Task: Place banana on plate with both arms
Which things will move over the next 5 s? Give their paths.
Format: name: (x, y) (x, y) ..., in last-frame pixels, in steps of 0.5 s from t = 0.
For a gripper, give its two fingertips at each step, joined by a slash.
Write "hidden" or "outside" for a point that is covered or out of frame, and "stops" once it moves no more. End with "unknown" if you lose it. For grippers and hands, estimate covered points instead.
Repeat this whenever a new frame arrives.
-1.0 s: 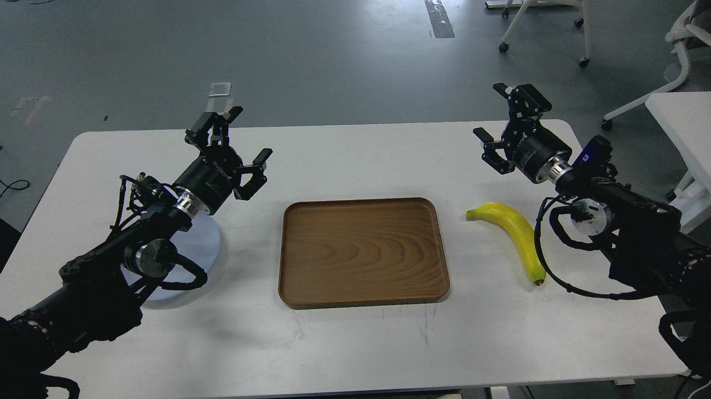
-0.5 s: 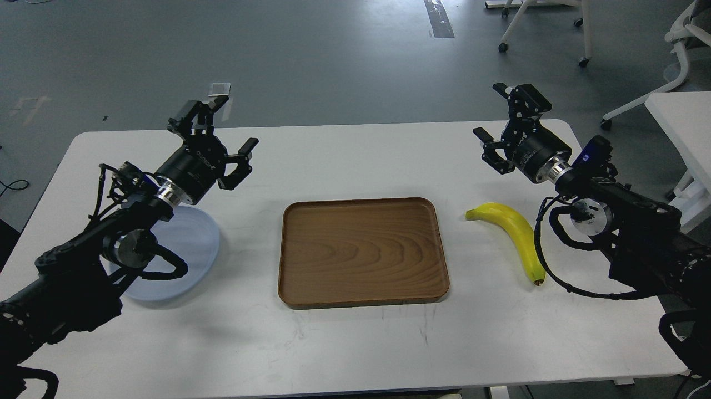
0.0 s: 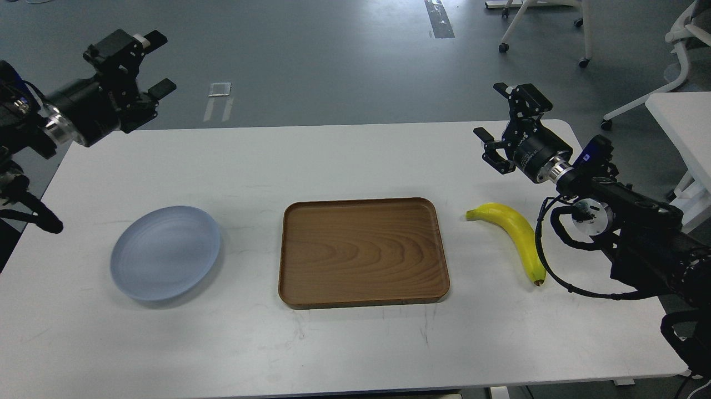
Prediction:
light blue plate: (167, 253) (167, 253) (167, 253) (167, 253) (167, 253) (181, 236) (274, 207) (345, 225) (368, 244) (374, 250) (374, 250)
robot's left gripper: (157, 34)/(166, 77) (126, 204)/(86, 199) (119, 241)/(81, 236) (131, 250)/(101, 249) (125, 251)/(125, 251) (132, 232)/(132, 232) (230, 170)/(230, 170) (319, 205)/(319, 205) (336, 213)/(336, 213) (350, 210)/(319, 204) (260, 3)/(268, 52)
robot's right gripper: (501, 84)/(480, 125) (501, 83)/(480, 124) (502, 83)/(481, 124) (502, 83)/(481, 125) (501, 85)/(480, 126) (499, 85)/(479, 126) (505, 79)/(484, 121) (545, 57)/(520, 101) (565, 55)/(538, 99) (563, 56)/(538, 101) (495, 56)/(507, 91)

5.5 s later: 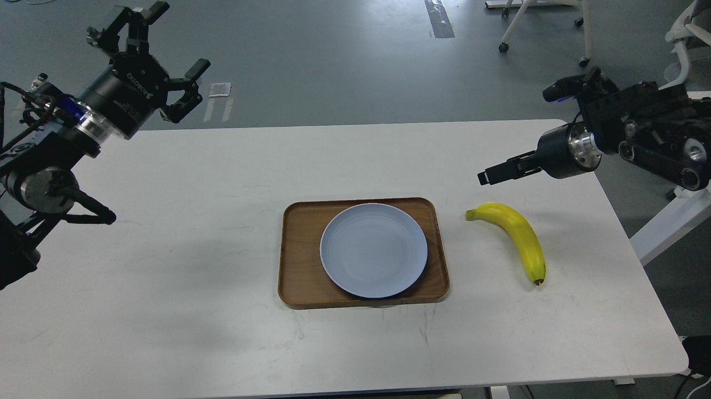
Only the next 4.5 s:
yellow banana: (515, 235) (515, 235) (515, 235) (519, 199) (438, 192) (381, 212) (384, 219) (386, 225) (379, 233) (378, 234)
robot's left gripper: outside/(201, 53) (167, 13)/(208, 65) (162, 16)/(203, 67) (160, 15)/(201, 66) (162, 14)/(203, 66) (161, 21)/(201, 71) (159, 21)/(200, 72) (146, 18)/(188, 70) (146, 18)/(187, 70) (182, 39)/(221, 87)
robot's right gripper: (479, 174)/(514, 165) (495, 222)/(529, 203) (507, 235)/(517, 230) (522, 207)/(527, 205) (432, 184)/(437, 181) (381, 212)/(388, 208) (374, 210)/(384, 207) (375, 229)/(398, 220) (365, 213)/(399, 205) (414, 70)/(422, 108)

